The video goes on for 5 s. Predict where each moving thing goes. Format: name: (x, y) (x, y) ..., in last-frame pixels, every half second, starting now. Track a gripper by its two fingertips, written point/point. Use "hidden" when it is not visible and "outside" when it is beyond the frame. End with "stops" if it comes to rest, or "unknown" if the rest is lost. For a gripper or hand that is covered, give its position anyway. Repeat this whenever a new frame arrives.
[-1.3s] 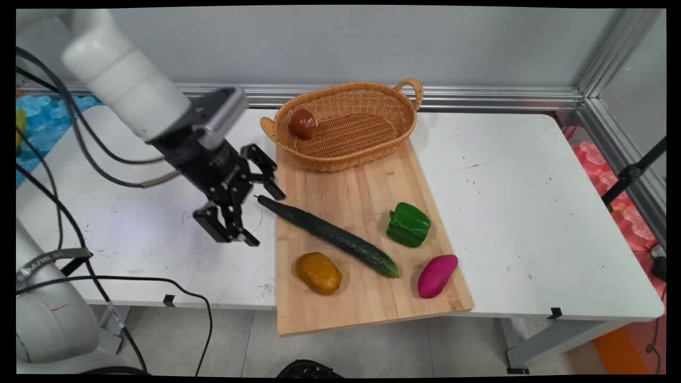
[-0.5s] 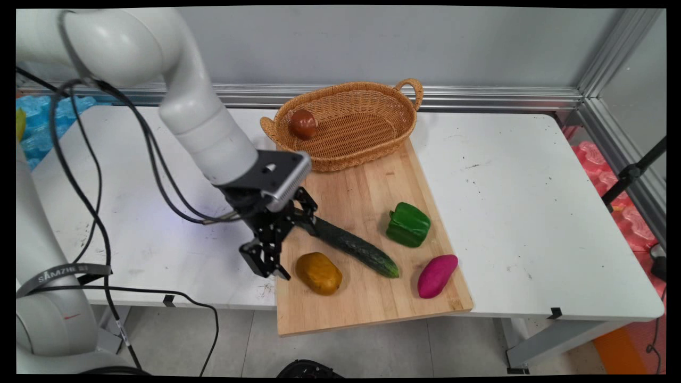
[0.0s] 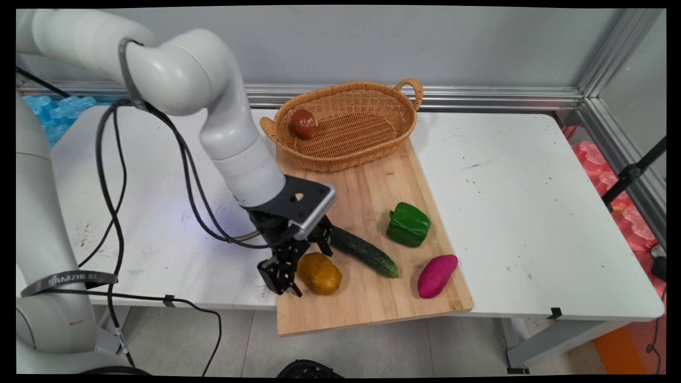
yellow-brown potato: (318, 273) (318, 274) (316, 274) (316, 248) (323, 193) (328, 144) (334, 95) (340, 67) (348, 79) (356, 92) (361, 99)
robot gripper: (299, 295)/(330, 254) (306, 297)/(331, 261) (310, 293)/(327, 266) (309, 268)/(325, 239) (318, 213)/(327, 182) (329, 160)/(331, 136) (340, 108)/(334, 89) (351, 76)/(339, 62) (359, 86)/(347, 73) (367, 97)/(356, 84) (371, 103)/(361, 90)

